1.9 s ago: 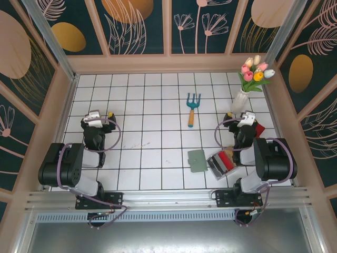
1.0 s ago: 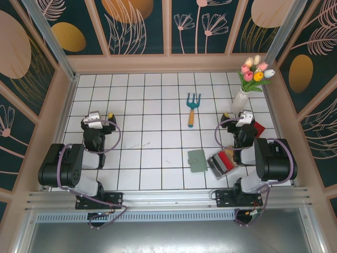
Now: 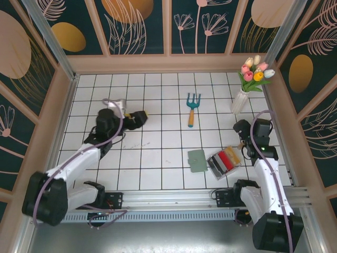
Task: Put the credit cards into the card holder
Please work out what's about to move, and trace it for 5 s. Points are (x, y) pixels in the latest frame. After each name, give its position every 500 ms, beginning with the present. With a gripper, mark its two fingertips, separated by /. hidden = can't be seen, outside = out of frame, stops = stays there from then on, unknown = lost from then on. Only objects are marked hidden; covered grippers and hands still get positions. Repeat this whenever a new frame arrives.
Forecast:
green card holder wallet: (197, 161) (195, 160) (194, 160) (190, 160) (175, 161) (170, 162) (173, 158) (173, 155) (173, 156) stops
robot's left gripper: (134, 113)/(146, 111) (160, 124)/(170, 121) (142, 121)/(155, 115) (125, 120)/(140, 111) (117, 125)/(132, 116) (145, 122)/(159, 119) (159, 133)/(168, 133) (165, 144)/(173, 144) (170, 149)/(176, 149) (169, 152)/(173, 152) (171, 151)/(174, 151)
robot's right gripper: (250, 129)/(263, 143) (204, 130)/(210, 132) (202, 144)/(208, 145) (184, 146)/(191, 145) (167, 148)/(174, 145) (179, 160)/(183, 159) (187, 145)/(191, 145) (187, 143)/(191, 143) (191, 153)/(192, 153) stops

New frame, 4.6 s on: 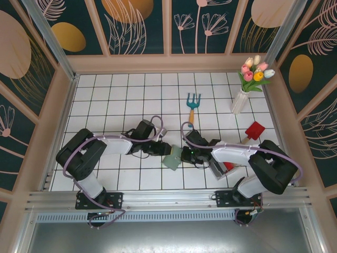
green card holder wallet: (173, 158) (174, 158) (174, 158) (171, 153) (169, 150) stops
robot's left gripper: (169, 152)/(173, 152) (171, 151)/(174, 151) (171, 153)/(173, 153) (167, 149)/(167, 149) (164, 146)/(165, 146) (165, 147)/(169, 145) (166, 147)/(166, 147) (165, 145)/(166, 145) (164, 145)/(164, 145) (162, 146)/(162, 146) (162, 148)/(162, 147)
robot's right gripper: (191, 153)/(193, 153) (191, 153)/(193, 153) (190, 153)/(193, 153) (190, 147)/(194, 147) (182, 145)/(183, 145) (181, 144)/(183, 145) (183, 144)/(187, 144) (176, 142)/(184, 143) (183, 140)/(183, 140) (197, 143)/(199, 144) (182, 140)/(193, 142)

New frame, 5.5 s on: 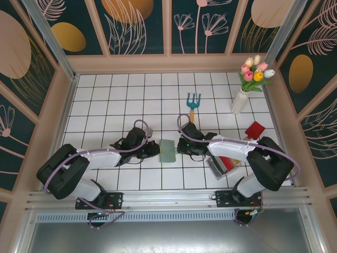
green card holder wallet: (168, 151) (166, 152) (169, 154) (169, 155) (164, 159) stops
clear plastic stand with cards: (224, 163) (224, 163) (224, 163) (224, 163) (224, 163) (223, 162) (219, 160) (204, 155) (197, 153) (188, 149) (186, 148)
black credit card: (217, 166) (217, 166) (217, 166) (217, 166) (217, 166) (216, 166) (213, 164) (200, 160) (194, 158) (186, 155) (184, 153)
robot's left gripper: (161, 149)/(161, 149) (153, 145)/(160, 143) (169, 147)/(172, 146) (169, 150)/(172, 150) (163, 156)/(165, 155) (165, 146)/(170, 145) (165, 144)/(171, 144) (165, 143)/(172, 142) (166, 140)/(173, 139) (162, 138)/(170, 135) (174, 140)/(180, 136)
robot's right gripper: (189, 143)/(191, 143) (185, 145)/(185, 145) (192, 148)/(194, 149) (194, 149)/(198, 150) (198, 137)/(207, 139) (247, 139)/(261, 156) (240, 148)/(249, 166) (217, 138)/(226, 153) (208, 143)/(219, 156) (197, 133)/(208, 145) (196, 134)/(207, 144)

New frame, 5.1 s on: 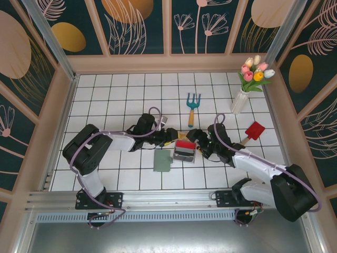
clear plastic stand with cards: (185, 148) (181, 142) (177, 136) (173, 132) (173, 132) (173, 132) (173, 132) (174, 131) (174, 131) (175, 130) (176, 128)
black credit card: (184, 153) (179, 147) (173, 141) (169, 135) (169, 135) (169, 135) hidden hidden hidden hidden hidden
robot's left gripper: (175, 140)/(181, 136) (174, 129)/(180, 125) (170, 121)/(176, 117) (161, 120)/(170, 116) (145, 130)/(154, 125) (139, 132)/(148, 126) (140, 132)/(148, 126) stops
robot's right gripper: (196, 133)/(206, 144) (190, 129)/(200, 139) (184, 124)/(192, 134) (192, 118)/(204, 127) (178, 122)/(188, 119) (174, 127)/(182, 121) (174, 127)/(181, 121) (173, 129)/(181, 121) (176, 125)/(181, 120) (178, 123)/(180, 120) (178, 121)/(179, 120)

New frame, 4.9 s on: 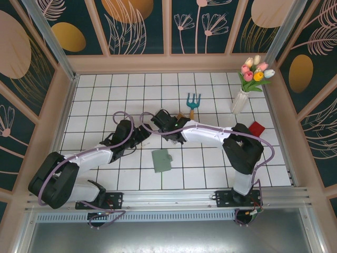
clear plastic stand with cards: (176, 129) (177, 128) (177, 128) (177, 128) (178, 128) (178, 127) (179, 126) (180, 126) (182, 125) (184, 125) (184, 124)
robot's right gripper: (179, 121)/(179, 120) (180, 122)/(184, 119) (180, 123)/(184, 120) (181, 123)/(186, 119) (184, 120)/(185, 118) (185, 119)/(185, 119) (183, 119)/(188, 116) (183, 124)/(188, 119) (185, 121)/(188, 118) (186, 120)/(188, 118) (187, 118)/(188, 118)

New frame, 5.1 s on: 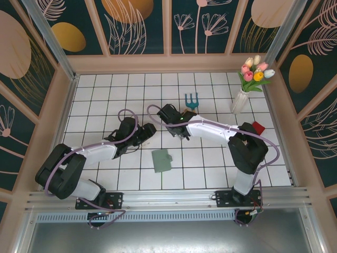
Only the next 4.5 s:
black credit card: hidden (176, 124) (175, 120) (177, 109) stops
robot's left gripper: (146, 134)/(155, 127) (147, 134)/(156, 127) (151, 130)/(159, 124) (164, 115)/(167, 109) (170, 107)/(170, 103) (170, 105)/(170, 105) stops
robot's right gripper: (187, 118)/(188, 118) (188, 113)/(189, 113) (187, 113)/(187, 113) (192, 102)/(192, 102) (186, 100)/(186, 100) (183, 101)/(187, 103) (183, 103)/(185, 104) stops

